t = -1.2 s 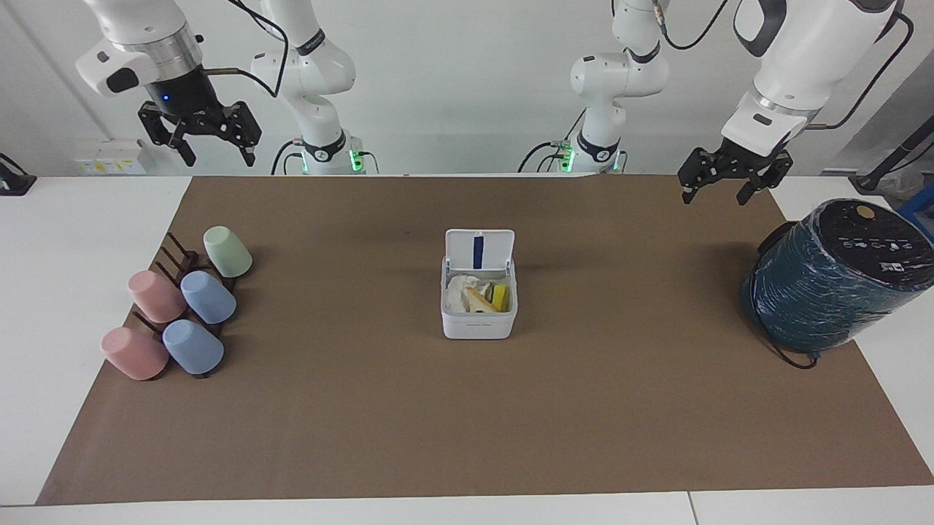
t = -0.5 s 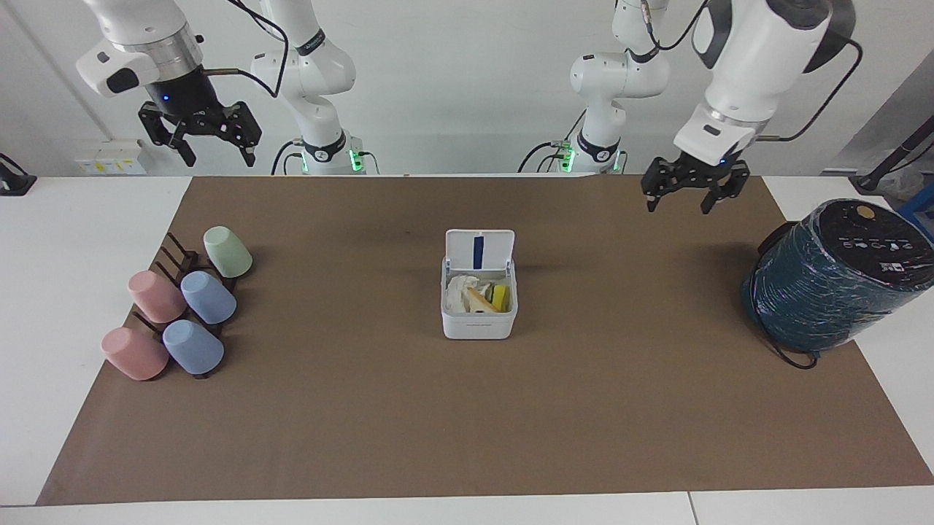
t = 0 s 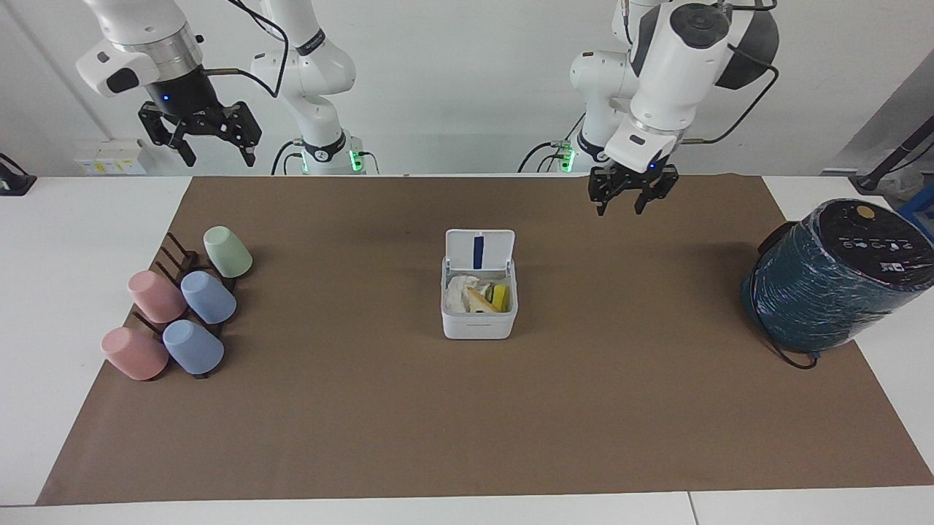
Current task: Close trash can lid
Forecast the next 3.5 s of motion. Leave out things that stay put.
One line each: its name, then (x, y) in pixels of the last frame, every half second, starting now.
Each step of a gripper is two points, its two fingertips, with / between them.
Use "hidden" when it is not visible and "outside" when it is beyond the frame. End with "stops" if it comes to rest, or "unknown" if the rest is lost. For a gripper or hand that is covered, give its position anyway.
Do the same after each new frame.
white trash can lid: (480, 249) (480, 250) (480, 256) (479, 274) (479, 284) stops
robot's left gripper: (573, 208)/(588, 206) (516, 214)/(517, 214) (491, 252)/(492, 252) (495, 285)/(496, 285) (488, 299)/(489, 299) (490, 282)/(495, 281) (586, 253)/(621, 246) (705, 211)/(755, 210)

